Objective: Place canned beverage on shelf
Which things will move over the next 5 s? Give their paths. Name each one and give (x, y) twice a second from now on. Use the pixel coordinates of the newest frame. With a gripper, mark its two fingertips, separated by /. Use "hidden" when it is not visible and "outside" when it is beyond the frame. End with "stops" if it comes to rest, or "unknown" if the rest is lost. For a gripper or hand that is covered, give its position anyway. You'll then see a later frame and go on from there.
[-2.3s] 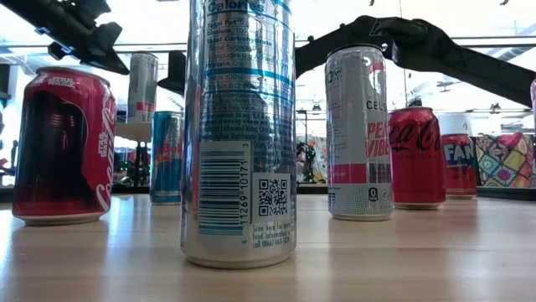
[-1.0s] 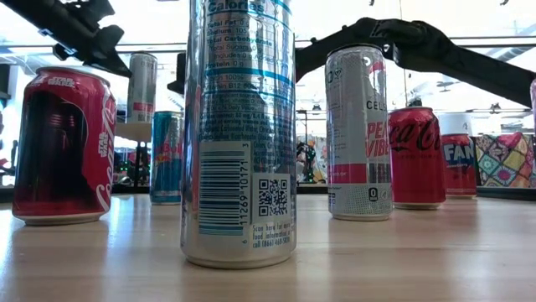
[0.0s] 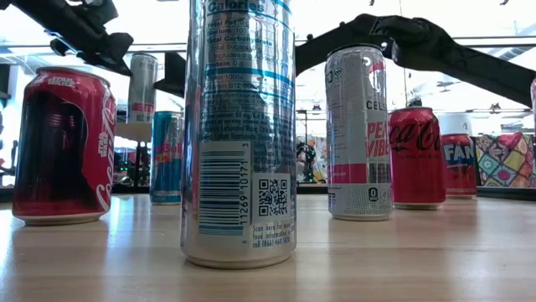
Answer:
robot's left gripper: (130, 73)/(130, 73) (138, 48)/(138, 48) (165, 19)/(165, 19) (153, 28)/(153, 28) (154, 54)/(154, 54) (153, 56)/(153, 56) (152, 56)/(152, 56) (148, 55)/(148, 55) (153, 38)/(153, 38) (148, 57)/(148, 57) (142, 59)/(142, 59)
robot's right gripper: (158, 83)/(158, 83) (182, 76)/(182, 76) (224, 54)/(224, 54) (245, 46)/(245, 46) (248, 48)/(248, 48) (249, 48)/(249, 48) (248, 48)/(248, 48) (244, 52)/(244, 52) (242, 53)/(242, 53) (242, 60)/(242, 60) (242, 60)/(242, 60)

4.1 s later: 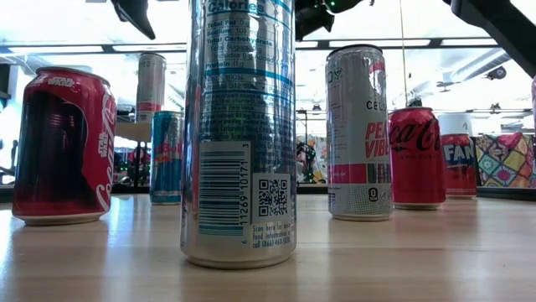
robot's left gripper: (151, 39)/(151, 39) (145, 58)/(145, 58) (139, 58)/(139, 58) (168, 55)/(168, 55) (169, 68)/(169, 68) (174, 59)/(174, 59) (172, 72)/(172, 72) (168, 60)/(168, 60) (147, 18)/(147, 18) (123, 66)/(123, 66) (138, 71)/(138, 71)

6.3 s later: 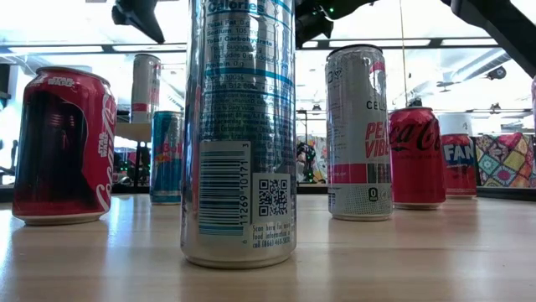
robot's left gripper: (162, 44)/(162, 44) (167, 66)/(167, 66) (146, 57)/(146, 57) (160, 30)/(160, 30) (162, 62)/(162, 62) (164, 65)/(164, 65) (163, 63)/(163, 63) (166, 57)/(166, 57) (161, 72)/(161, 72) (164, 67)/(164, 67) (166, 63)/(166, 63)

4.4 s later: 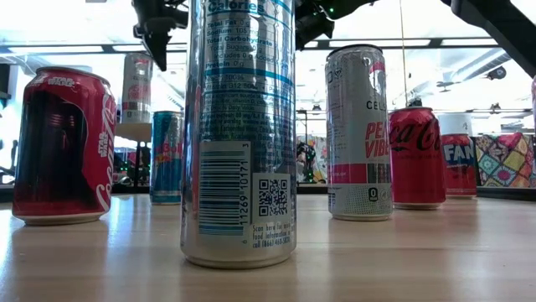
robot's left gripper: (163, 69)/(163, 69) (164, 64)/(164, 64) (155, 64)/(155, 64) (159, 66)/(159, 66) (157, 63)/(157, 63) (160, 58)/(160, 58) (153, 60)/(153, 60) (151, 61)/(151, 61) (151, 60)/(151, 60) (146, 57)/(146, 57) (144, 50)/(144, 50)

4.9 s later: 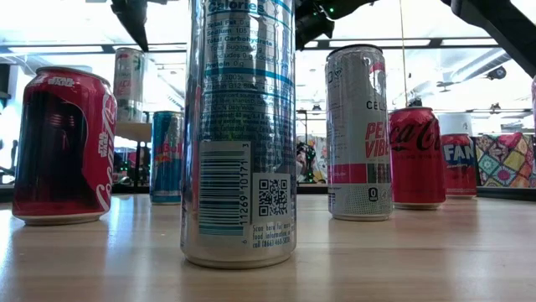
robot's left gripper: (144, 51)/(144, 51) (149, 31)/(149, 31) (155, 7)/(155, 7) (136, 59)/(136, 59) (124, 75)/(124, 75) (125, 76)/(125, 76) (123, 75)/(123, 75) (121, 68)/(121, 68) (124, 42)/(124, 42) (151, 55)/(151, 55) (134, 77)/(134, 77)
robot's right gripper: (245, 66)/(245, 66) (245, 66)/(245, 66) (240, 72)/(240, 72) (238, 71)/(238, 71) (238, 71)/(238, 71) (238, 71)/(238, 71) (238, 71)/(238, 71) (232, 68)/(232, 68) (207, 45)/(207, 45) (206, 50)/(206, 50) (207, 54)/(207, 54)

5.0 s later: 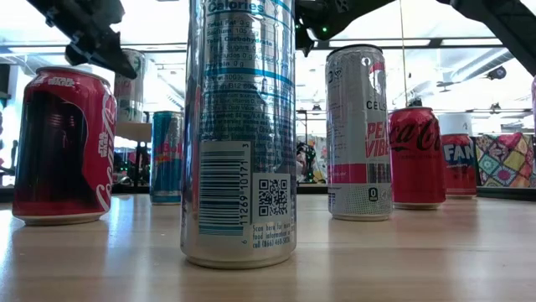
robot's left gripper: (134, 77)/(134, 77) (133, 80)/(133, 80) (132, 83)/(132, 83) (130, 82)/(130, 82) (119, 75)/(119, 75) (121, 78)/(121, 78) (121, 81)/(121, 81) (124, 83)/(124, 83) (130, 82)/(130, 82) (128, 83)/(128, 83) (128, 62)/(128, 62)

